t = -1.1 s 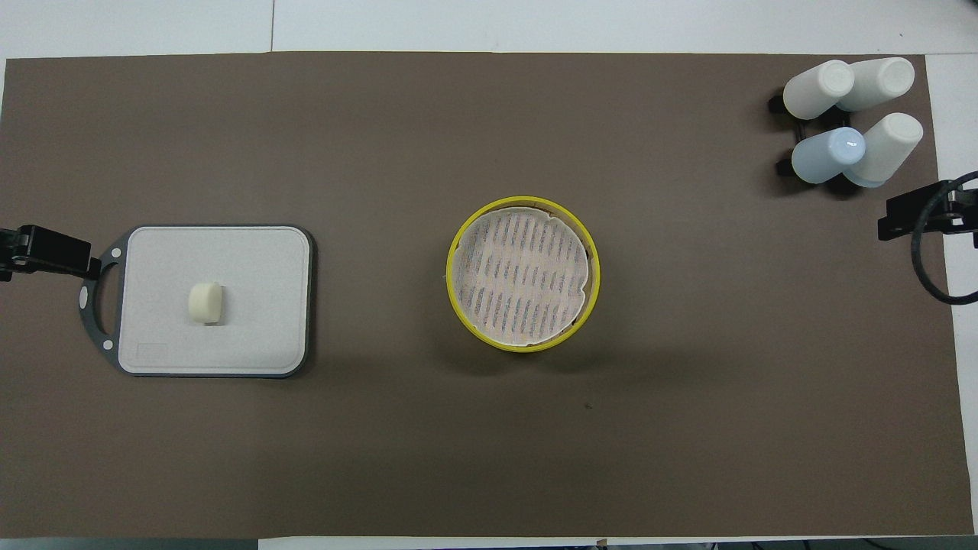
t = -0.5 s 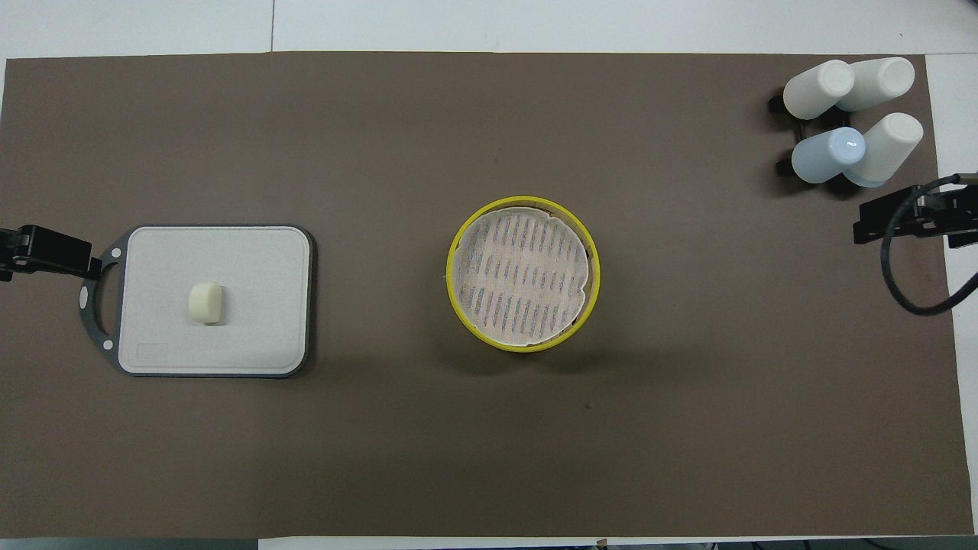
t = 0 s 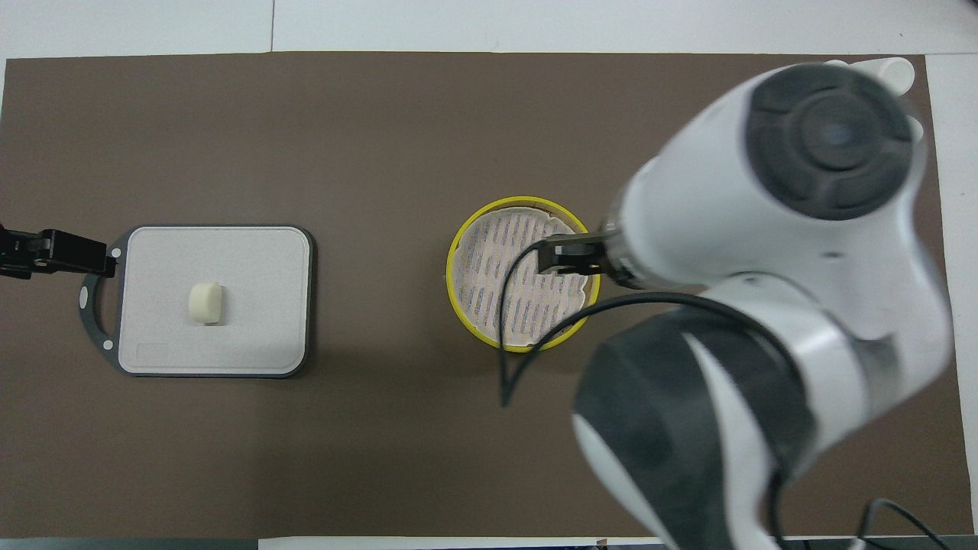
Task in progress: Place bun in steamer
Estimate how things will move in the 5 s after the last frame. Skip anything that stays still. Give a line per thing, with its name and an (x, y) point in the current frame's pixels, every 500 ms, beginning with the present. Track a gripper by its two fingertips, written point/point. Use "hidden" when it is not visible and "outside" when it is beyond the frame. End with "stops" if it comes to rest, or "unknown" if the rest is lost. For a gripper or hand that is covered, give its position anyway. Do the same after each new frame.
small white bun: (206, 302) (206, 302) (206, 302) (196, 294) (169, 274) (183, 250) (379, 244) hidden hidden (510, 292) (510, 292)
yellow-rimmed steamer lid with white liner: (523, 273) (523, 273) (523, 273) (524, 273) (544, 265) (672, 223) (835, 202) (870, 213) (852, 215) (840, 214) hidden
robot's left gripper: (105, 267)/(25, 269) (205, 306)/(145, 308) (236, 310)/(184, 310) (220, 306)/(202, 307) (178, 282)/(159, 283) (167, 259)/(144, 262) (423, 250)/(403, 258) (525, 301)/(508, 305) (530, 290)/(492, 301) (395, 252)/(331, 276) (138, 263)/(55, 277)
robot's right gripper: (646, 263)/(565, 265) (489, 259)/(425, 261) (486, 266)/(433, 269) (471, 274)/(447, 275) (454, 275)/(450, 275) (583, 230)/(577, 231) (778, 223)/(773, 225) (809, 239)/(803, 241) (784, 243)/(779, 245) (770, 241)/(764, 243) (590, 246)/(584, 247)

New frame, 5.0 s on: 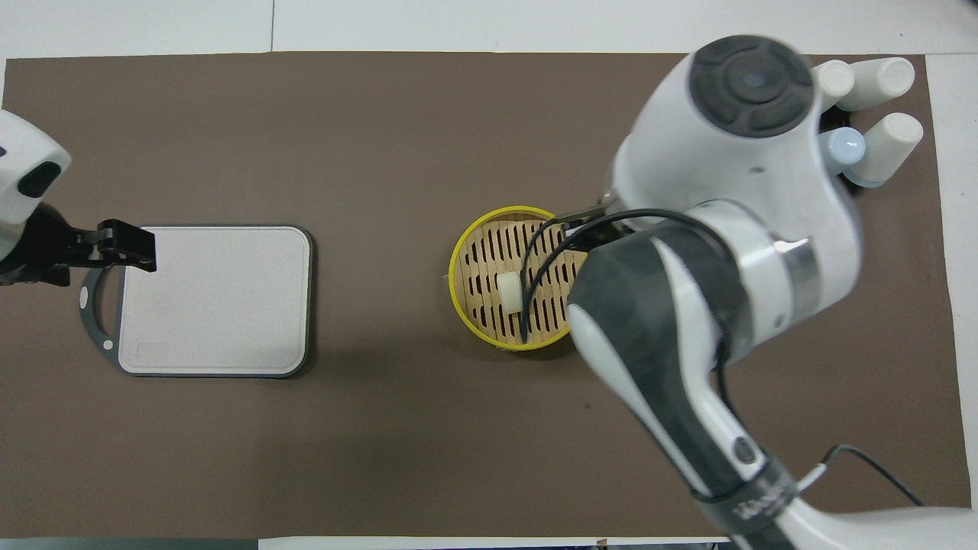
robot's left gripper: (147, 262)/(65, 276) (93, 273)/(5, 284) (86, 267)/outside (105, 260)/(22, 273) (116, 259)/(34, 270) (117, 256)/(34, 267) (110, 259)/(27, 265) (106, 261)/(23, 265) stops
robot's right gripper: (606, 243)/(601, 245) (462, 271)/(457, 272) (459, 272)/(454, 272) (449, 266)/(444, 266) (452, 273)/(447, 273) (457, 275)/(438, 274) (551, 223)/(485, 221) (779, 207)/(702, 212) (886, 236)/(803, 242) (871, 235)/(786, 244) (913, 233)/(828, 235)

